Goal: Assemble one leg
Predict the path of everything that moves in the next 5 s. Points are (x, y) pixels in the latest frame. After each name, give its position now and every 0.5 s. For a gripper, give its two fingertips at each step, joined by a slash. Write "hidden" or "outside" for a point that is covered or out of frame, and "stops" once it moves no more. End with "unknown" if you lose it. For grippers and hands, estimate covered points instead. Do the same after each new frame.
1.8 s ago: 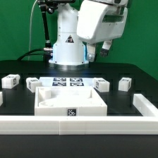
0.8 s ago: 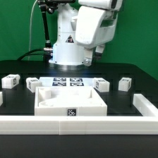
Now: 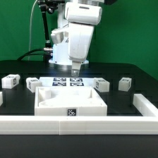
white square tabletop: (68, 101) (68, 101) (68, 101) (68, 101) (69, 102) (71, 103) (78, 104) (93, 106) (108, 108) stops
gripper: (75, 75)/(76, 68) (76, 81)/(71, 74) (72, 91)/(67, 82) (69, 98)/(65, 88) (67, 97)/(65, 90) (66, 94)/(66, 93) (73, 94)/(73, 93) (95, 97)/(94, 96) (103, 97)/(103, 96) (104, 100)/(102, 94) (105, 102)/(101, 92)

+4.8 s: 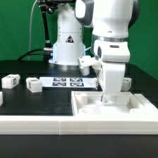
gripper: (105, 102)/(101, 93) (107, 96)/(104, 87) (110, 85)/(110, 78) (106, 82)/(116, 78) (108, 80)/(127, 78) (111, 78)/(133, 78) (114, 78)/(136, 78) (111, 77)/(132, 77) (113, 74)/(135, 75) (116, 78)/(137, 80) (114, 82)/(135, 84)

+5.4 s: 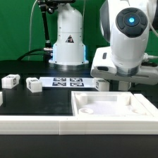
white table leg: (125, 84) (123, 83) (121, 80) (119, 68) (117, 66) (118, 66) (120, 68) (121, 70) (121, 71) (120, 72) (125, 73)
gripper: (113, 83)/(133, 86) (118, 84)/(127, 85) (117, 81)/(126, 82) (114, 64)/(124, 65) (112, 70)/(122, 70) (113, 62)/(124, 62) (116, 62)/(127, 61) (118, 57)/(129, 56) (117, 63)/(128, 63) (114, 64)/(126, 64) (118, 64)/(130, 63)

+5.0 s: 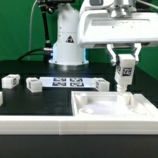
white table leg: (125, 73) (135, 80) (141, 87) (143, 90) (143, 92) (142, 93) (141, 94) stops
gripper: (118, 64)/(130, 63) (131, 70)/(144, 70) (137, 79)/(150, 78) (140, 81)/(152, 80) (138, 81)/(151, 80) (137, 81)/(150, 80) (134, 86)/(147, 85) (134, 87)/(147, 86) (126, 89)/(153, 87) (125, 82)/(154, 80) (122, 78)/(151, 76)

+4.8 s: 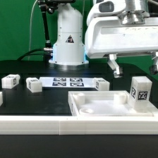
white square tabletop: (106, 107) (106, 107) (106, 107) (106, 107) (106, 107) (106, 107) (108, 106) stops
gripper: (124, 76)/(153, 74) (123, 82)/(152, 78) (127, 84)/(155, 79) (128, 80)/(157, 74) (130, 87)/outside (133, 88)/(152, 85) (135, 88)/(148, 86) (134, 87)/(149, 88) (141, 87)/(153, 89) (144, 87)/(153, 90) (131, 86)/(155, 91)

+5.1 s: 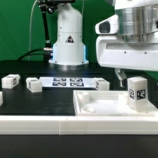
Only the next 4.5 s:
gripper: (129, 87)/(156, 91) (125, 89)/(157, 88) (125, 91)/(154, 87) (133, 90)/(146, 88) (133, 90)/(147, 89) (135, 89)/(148, 91) (138, 89)/(147, 92) (129, 88)/(153, 93) (126, 88)/outside (129, 90)/outside

